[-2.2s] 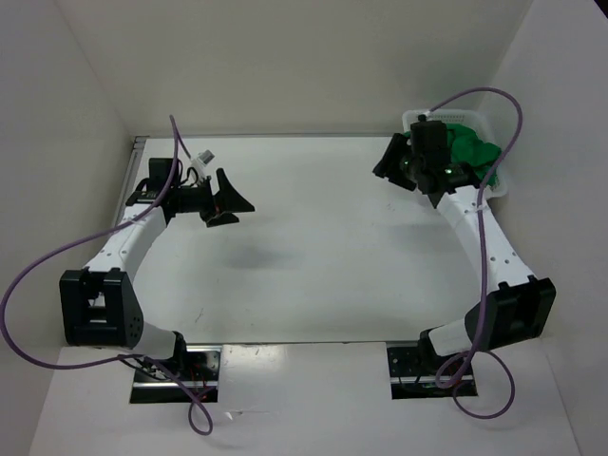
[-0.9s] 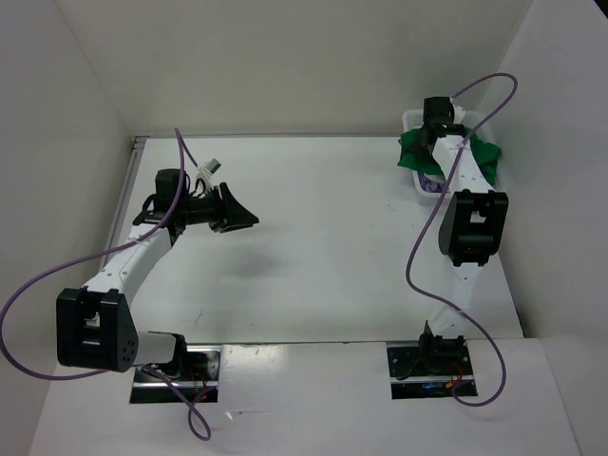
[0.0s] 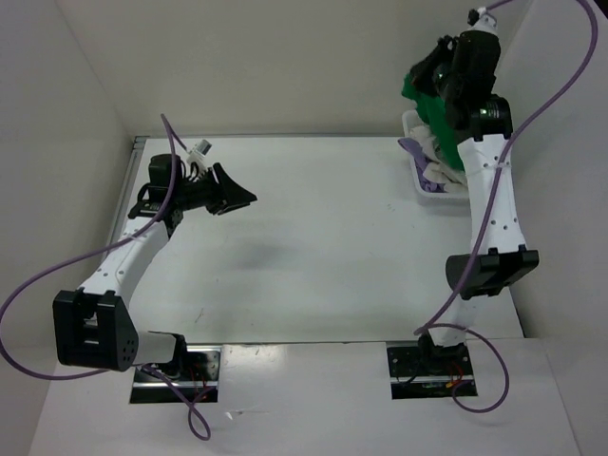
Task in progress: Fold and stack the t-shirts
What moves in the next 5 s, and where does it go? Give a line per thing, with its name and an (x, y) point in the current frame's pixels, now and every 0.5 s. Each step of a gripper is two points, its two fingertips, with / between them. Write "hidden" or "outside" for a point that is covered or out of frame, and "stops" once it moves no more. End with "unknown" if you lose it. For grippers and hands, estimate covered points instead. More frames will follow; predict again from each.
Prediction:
green t-shirt: (442, 116) (394, 178) (347, 241) (319, 277) (319, 277) (310, 263) (300, 248) (281, 166) (270, 210) (269, 222) (269, 222)
robot's left gripper: (250, 201)/(256, 197) (219, 191)/(225, 182) (239, 210)/(248, 204) (256, 267)/(267, 261) (256, 296)/(271, 291) (272, 292)/(272, 292) (250, 243)/(250, 243) (187, 138)/(187, 138) (170, 232)/(182, 225) (187, 235)/(200, 228) (197, 216)/(198, 215)
robot's right gripper: (412, 67)/(412, 67) (406, 32)/(406, 32) (369, 175)/(369, 175) (350, 216)/(351, 217) (354, 255)/(367, 263) (367, 245)/(369, 246) (360, 206)/(360, 206) (343, 96)/(343, 96) (365, 229)/(365, 229) (368, 225)/(368, 225) (365, 223)/(365, 223)

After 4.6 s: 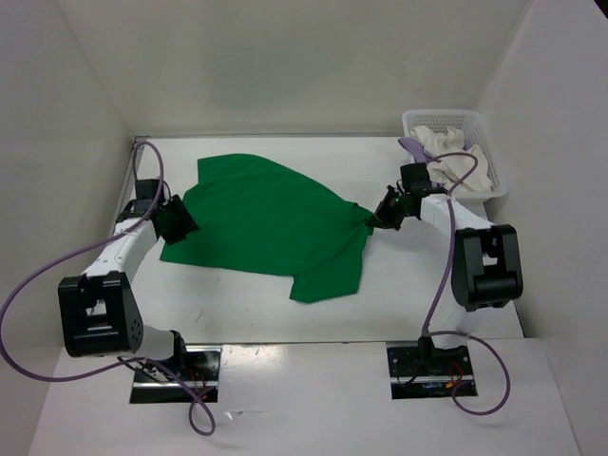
robot's left gripper: (186, 235)/(198, 228) (195, 218)/(197, 216) (157, 259)/(162, 250) (159, 270)/(164, 257) (167, 256)/(167, 256) (171, 236)/(171, 236) (179, 218)/(179, 218) (178, 205)/(178, 205) (175, 194)/(175, 194) (176, 190)/(176, 190) (182, 210)/(182, 210)
robot's right gripper: (368, 223)/(368, 223) (364, 222)/(366, 223) (366, 207)/(378, 215) (366, 222)/(374, 226) (367, 239)/(377, 246) (352, 259)/(359, 264) (347, 237)/(347, 237) (343, 238)/(343, 238) (346, 243)/(346, 243) (350, 259)/(350, 259) (339, 211)/(351, 216)

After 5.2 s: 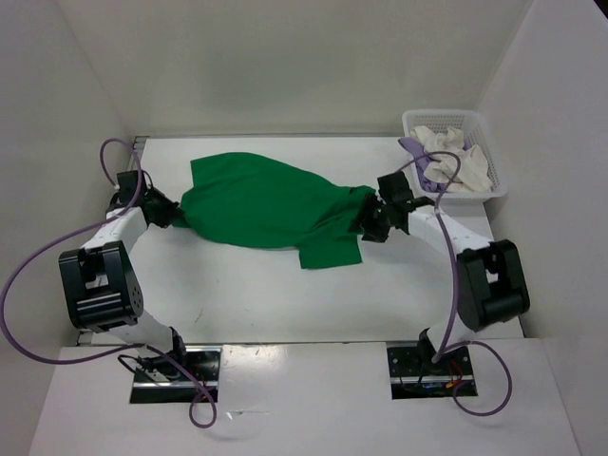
green t-shirt: (273, 206) (275, 206) (275, 206) (309, 147) (305, 164) (285, 207) (289, 112) (271, 151) (283, 203) (285, 183) (303, 176)
robot's left gripper: (183, 212)/(183, 212) (195, 213)/(195, 213) (197, 215)/(197, 215) (172, 118)/(172, 118) (109, 55)/(109, 55) (182, 127)/(182, 127) (126, 56)/(126, 56) (171, 167)/(171, 167) (178, 235)/(178, 235) (149, 129)/(149, 129) (139, 94)/(139, 94)
robot's right gripper: (350, 231)/(362, 238) (357, 256)/(365, 261) (358, 252)/(358, 252) (422, 91)/(422, 91) (478, 27)/(478, 27) (366, 90)/(366, 90) outside (381, 203)/(381, 203) (382, 241)/(382, 241) (405, 128)/(405, 128) (438, 50)/(438, 50)

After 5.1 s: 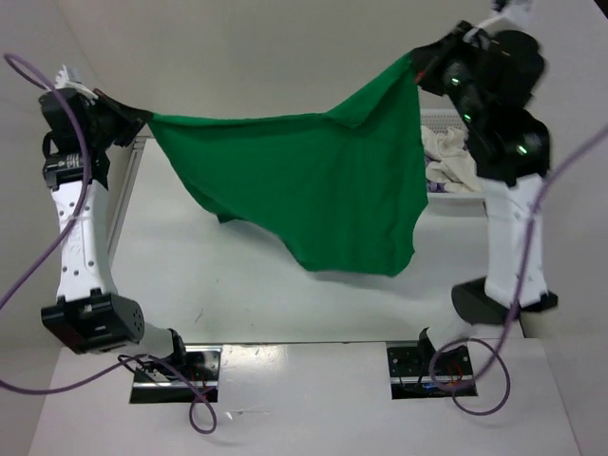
green t-shirt: (309, 174) (265, 160) (260, 140) (266, 182) (266, 203) (266, 199) (265, 194) (264, 190) (263, 187) stops
robot's left gripper: (150, 112)/(150, 112) (146, 90)/(146, 90) (128, 98)/(128, 98) (173, 224)/(173, 224) (178, 250)/(178, 250) (173, 237)/(173, 237) (171, 224)/(171, 224) (171, 220)/(171, 220) (163, 206)/(163, 206) (169, 223)/(172, 215) (155, 227)/(157, 221)
robot's right gripper: (412, 51)/(412, 51) (361, 63)/(361, 63) (374, 86)/(374, 86) (369, 241)/(369, 241) (367, 255)/(367, 255) (354, 207)/(354, 207) (350, 177)/(350, 177) (344, 168)/(344, 168) (352, 162)/(352, 162) (352, 169)/(353, 169) (359, 164)/(359, 164)

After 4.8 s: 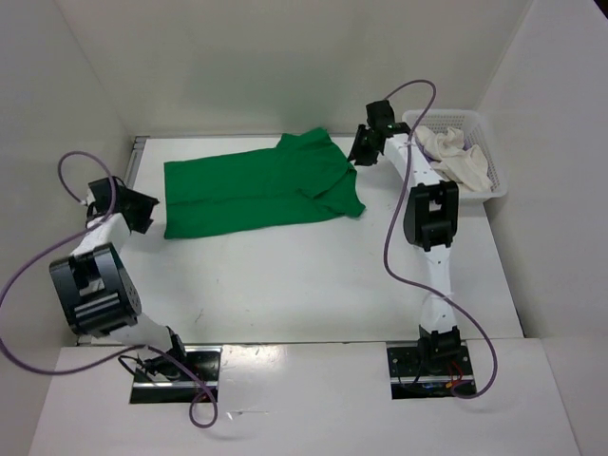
green t-shirt: (263, 185) (263, 185) (263, 185) (262, 184) (267, 192) (271, 200) (275, 208) stops
robot's left gripper: (152, 219)/(157, 202) (167, 246)/(170, 235) (171, 239)/(171, 237) (171, 233)/(171, 233) (167, 228)/(167, 228) (168, 238)/(168, 238) (164, 242)/(166, 239) (219, 233)/(220, 232) (205, 240)/(206, 238) (258, 235)/(258, 235) (258, 244)/(258, 244)
robot's right gripper: (349, 161)/(355, 163) (362, 186)/(365, 187) (358, 211)/(365, 214) (352, 213)/(353, 213) (369, 212)/(369, 212) (387, 239)/(387, 239) (378, 237)/(383, 240) (367, 252)/(368, 253) (373, 244)/(382, 249) (331, 223)/(334, 224) (327, 222)/(335, 225)

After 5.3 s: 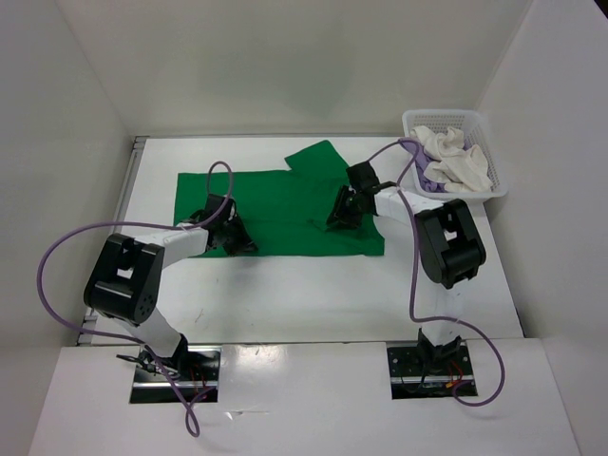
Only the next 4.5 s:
green t-shirt: (278, 208) (278, 208) (278, 208) (278, 208) (283, 217) (288, 227) (292, 235) stops
robot's left gripper: (257, 249)/(257, 249) (252, 252)/(252, 252) (249, 250)/(249, 250) (254, 244)/(254, 244) (251, 258)/(251, 258) (241, 283)/(241, 283) (202, 189)/(203, 189) (188, 192)/(194, 187) (191, 190)/(192, 189) (194, 189)/(194, 189)
robot's right gripper: (328, 223)/(336, 226) (326, 218)/(329, 219) (312, 193)/(319, 196) (306, 231)/(306, 231) (318, 248)/(318, 248) (325, 268)/(326, 268) (322, 232)/(322, 232) (324, 230)/(326, 230) (317, 219)/(321, 219) (324, 173)/(336, 176)

